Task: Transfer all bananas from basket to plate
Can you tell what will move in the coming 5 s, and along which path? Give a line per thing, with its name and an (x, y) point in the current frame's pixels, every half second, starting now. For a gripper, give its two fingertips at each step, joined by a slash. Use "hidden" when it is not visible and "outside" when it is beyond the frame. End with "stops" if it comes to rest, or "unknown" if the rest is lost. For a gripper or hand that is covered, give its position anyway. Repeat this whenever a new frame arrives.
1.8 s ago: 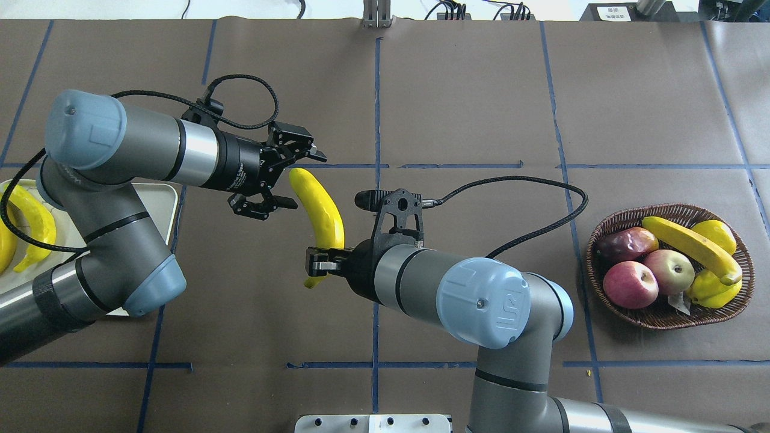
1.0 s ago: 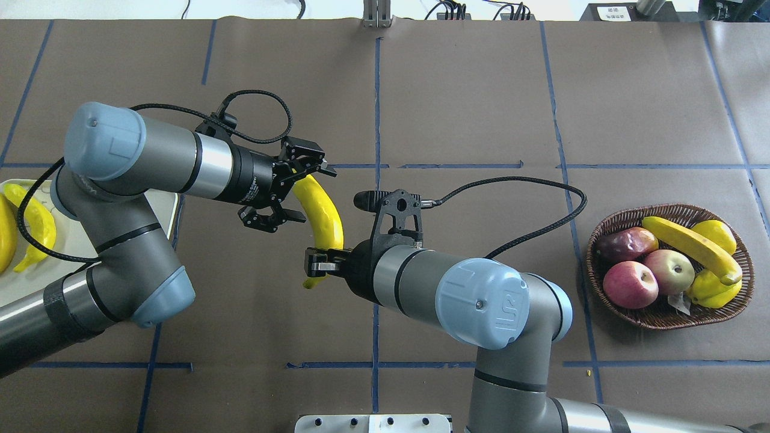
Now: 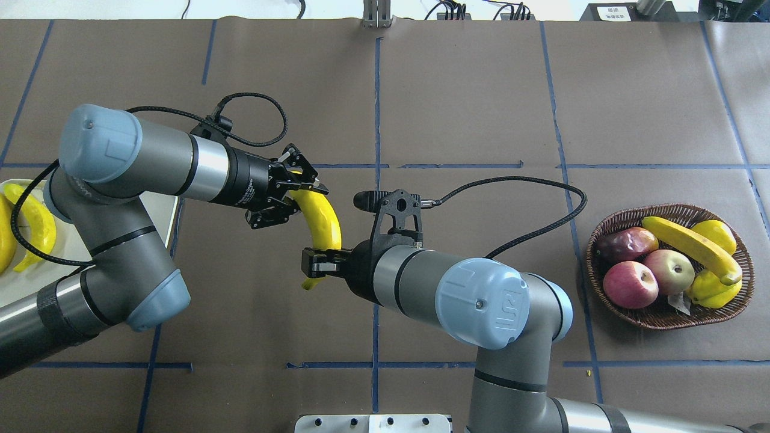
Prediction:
yellow banana: (320, 227) (307, 228) (241, 227) (175, 226) (117, 230) (61, 224) (55, 216) stops
robot's left gripper: (313, 208)/(324, 192) (306, 206)/(317, 191) (253, 191)/(263, 175) (175, 208)/(185, 194) (82, 215)/(94, 202) (37, 209)/(49, 196) outside/(30, 169) (24, 187)/(60, 153) (72, 206)/(111, 176) (84, 218)/(123, 189) (87, 221)/(126, 193)
robot's right gripper: (303, 255)/(337, 254) (311, 257)/(362, 256) (373, 237)/(424, 237) (461, 233)/(508, 226) (491, 238)/(536, 229) (491, 238)/(537, 228) (497, 238)/(542, 229) (556, 247)/(600, 233) (643, 269)/(687, 249) (692, 264)/(737, 242) (718, 265)/(762, 243)

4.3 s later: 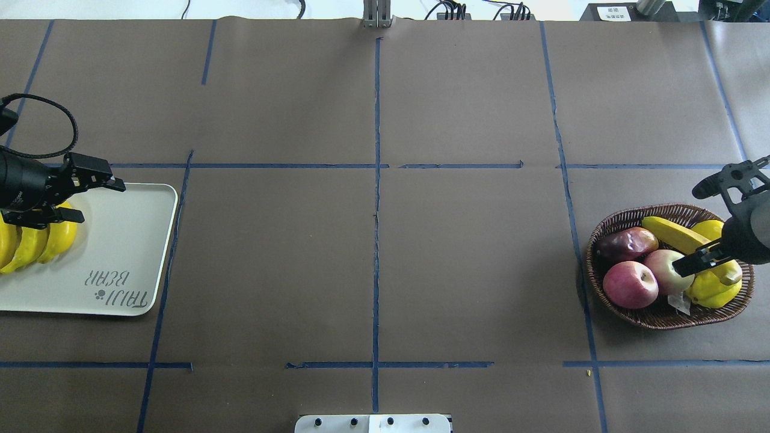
yellow banana: (695, 247) (695, 247) (694, 247) (693, 248) (693, 251) (692, 253) (693, 253) (713, 233) (660, 205) (586, 194) (500, 193)
robot's left gripper: (82, 215)/(121, 187) (87, 221)/(126, 193) (87, 221)/(126, 194) (87, 222)/(126, 194) (86, 222)/(126, 194) (86, 222)/(126, 194) (87, 221)/(126, 194) (88, 221)/(127, 193) (120, 217)/(158, 191) (163, 213)/(200, 185) (212, 206)/(251, 170)
robot's right gripper: (674, 269)/(718, 249) (715, 264)/(760, 241) (713, 266)/(757, 244) (701, 273)/(739, 253) (701, 275)/(725, 262) (702, 275)/(722, 264) (706, 270)/(724, 261) (720, 245)/(739, 237) (668, 220)/(685, 211) (568, 201)/(583, 190) (469, 208)/(487, 200)

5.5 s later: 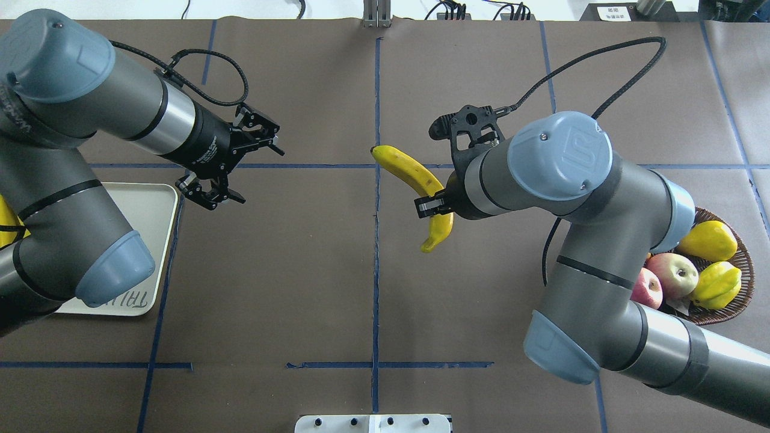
yellow banana: (421, 191) (376, 195) (345, 197) (341, 200) (338, 202) (336, 204) (331, 206) (322, 208) (270, 220) (181, 237) (122, 235)
robot's left gripper: (240, 198)/(276, 156) (278, 186)/(308, 139) (305, 183)/(333, 136) (308, 195)/(336, 149) (308, 197)/(332, 157) (315, 186)/(325, 169) (310, 188)/(320, 171) (298, 191)/(308, 175) (252, 198)/(263, 183) (162, 212)/(176, 201) (102, 212)/(118, 201)
robot's right gripper: (427, 209)/(447, 203) (381, 214)/(402, 209) (349, 217)/(370, 211) (338, 215)/(360, 210) (340, 215)/(361, 210) (339, 215)/(360, 210) (323, 218)/(368, 209) (335, 216)/(388, 207) (414, 215)/(464, 203) (489, 198)/(535, 180) (550, 193)/(590, 169)

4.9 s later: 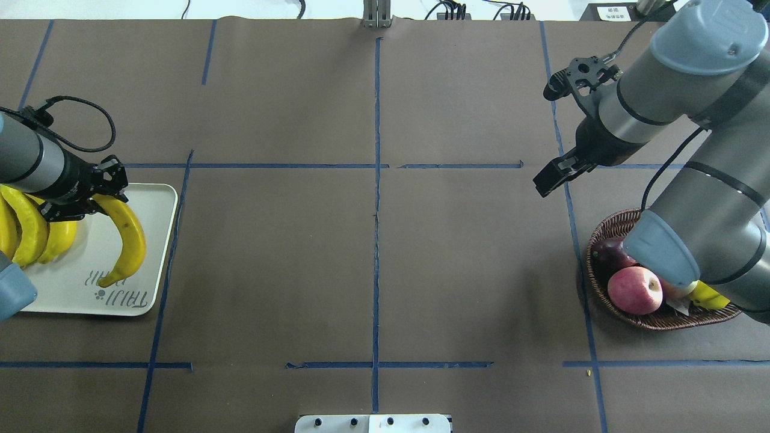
yellow banana: (126, 235) (104, 233) (89, 218) stops
robot's left gripper: (110, 209)/(125, 199) (84, 209)/(99, 199) (43, 197)/(72, 182) outside/(7, 164) outside outside outside outside outside outside outside
robot's right gripper: (539, 192)/(580, 169) (565, 195)/(604, 170) (571, 198)/(609, 173) (612, 197)/(649, 171) (718, 193)/(751, 163) outside outside outside stops

